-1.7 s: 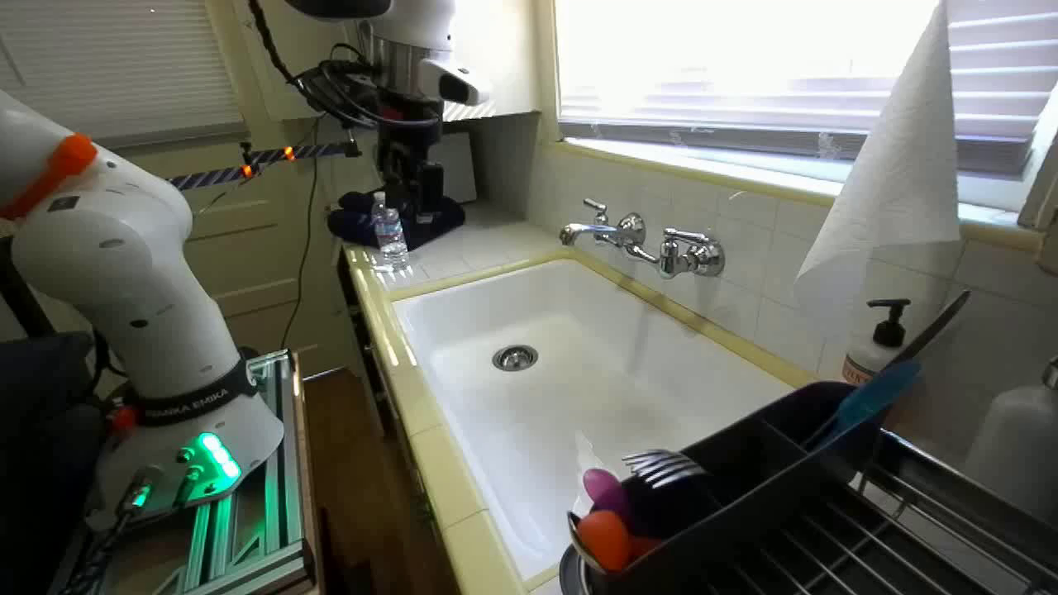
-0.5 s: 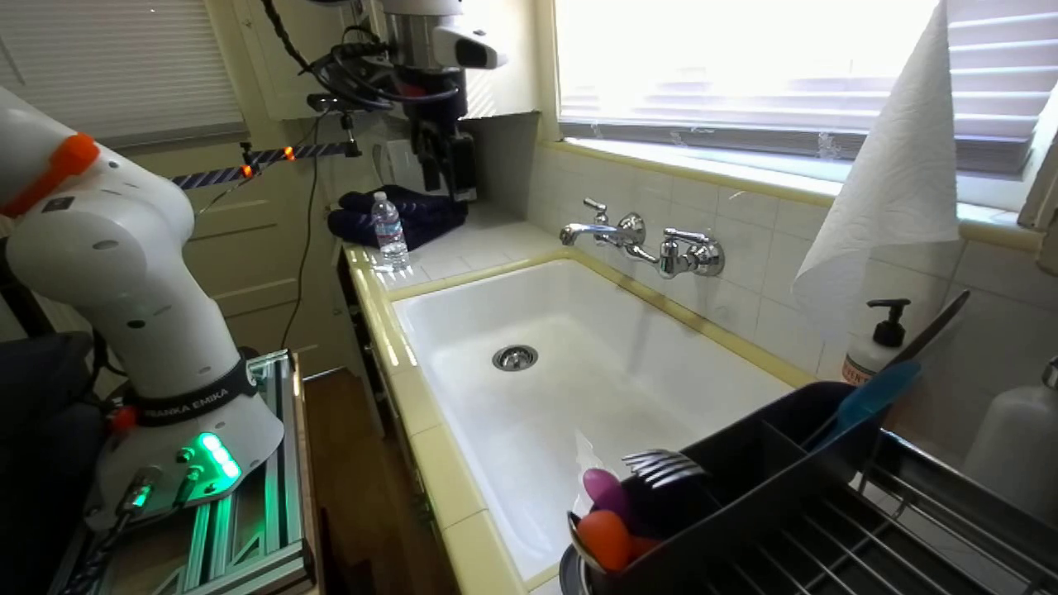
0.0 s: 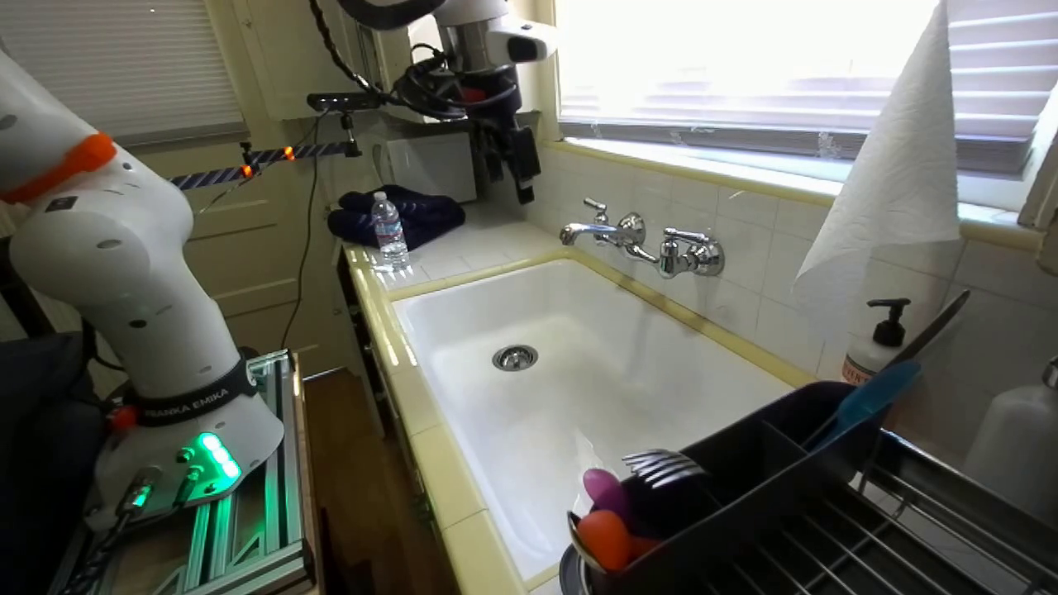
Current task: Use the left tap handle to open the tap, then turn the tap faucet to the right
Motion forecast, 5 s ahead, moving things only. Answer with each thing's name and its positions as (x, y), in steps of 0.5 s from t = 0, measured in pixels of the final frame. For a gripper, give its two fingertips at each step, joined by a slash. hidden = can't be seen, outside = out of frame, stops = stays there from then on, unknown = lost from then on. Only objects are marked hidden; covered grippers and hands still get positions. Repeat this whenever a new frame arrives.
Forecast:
gripper: (526, 203)/(498, 185) (544, 214)/(517, 197) (552, 209)/(526, 190) (570, 197)/(549, 177) (582, 198)/(566, 176) (592, 210)/(581, 188) (594, 215)/(586, 193) (593, 218)/(589, 198) (589, 215)/(586, 201) (584, 213)/(582, 202) (577, 212)/(575, 205)

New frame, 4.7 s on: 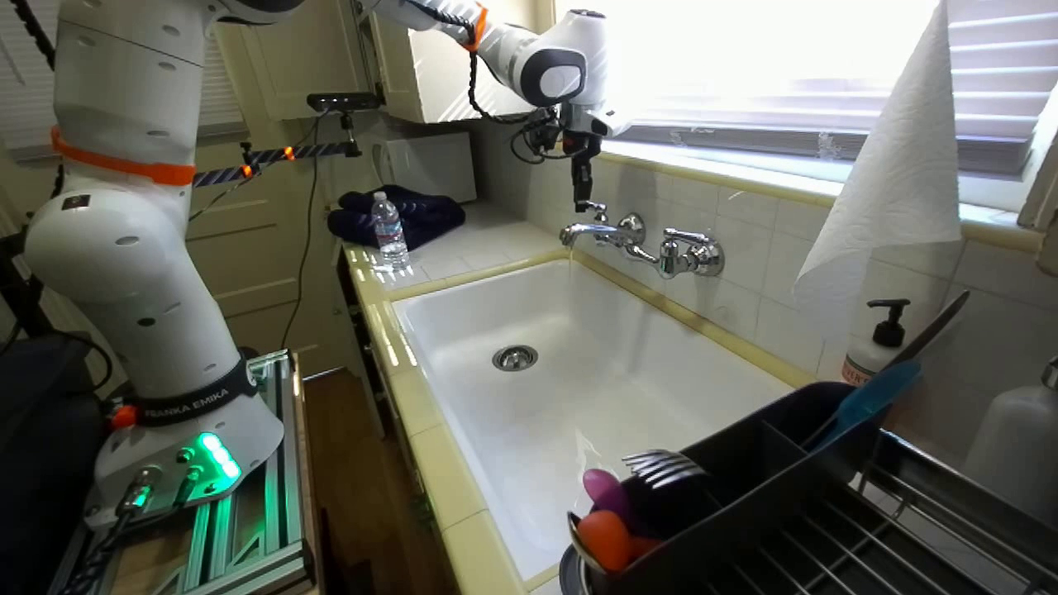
gripper: (581, 212)/(578, 203) (575, 212)/(572, 206) (572, 213)/(569, 208) (577, 217)/(570, 206) (578, 212)/(562, 197) (564, 194)/(545, 180) (571, 175)/(551, 161) (581, 198)/(563, 181) (587, 226)/(567, 207) (587, 247)/(564, 227) (592, 256)/(566, 237)

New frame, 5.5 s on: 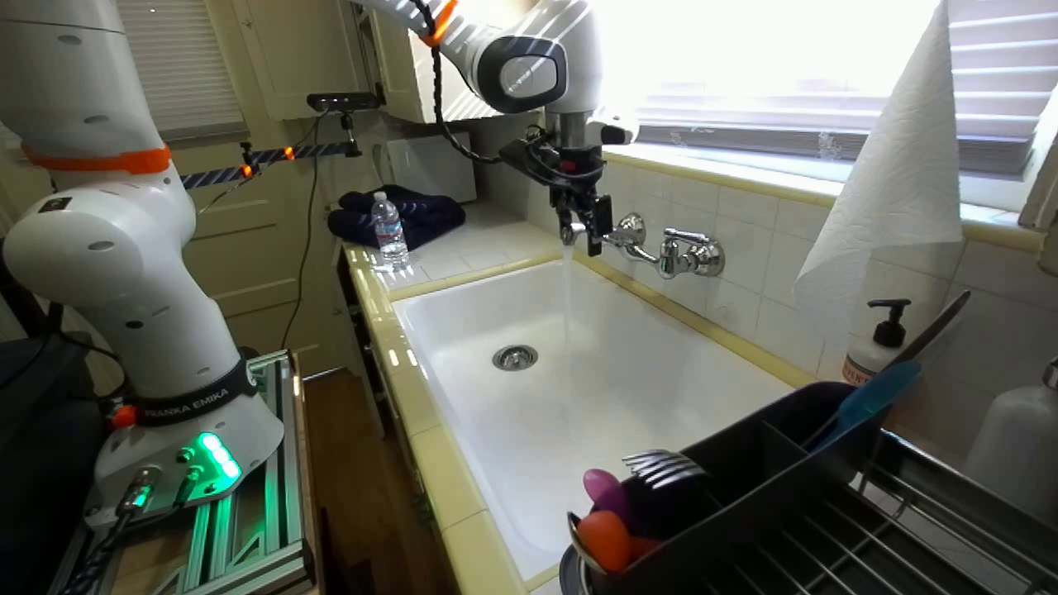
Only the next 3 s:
gripper: (594, 255)/(567, 237) (598, 257)/(570, 238) (606, 260)/(576, 240) (613, 261)/(581, 243) (627, 263)/(592, 244) (615, 223)/(578, 209) (583, 193)/(551, 181)

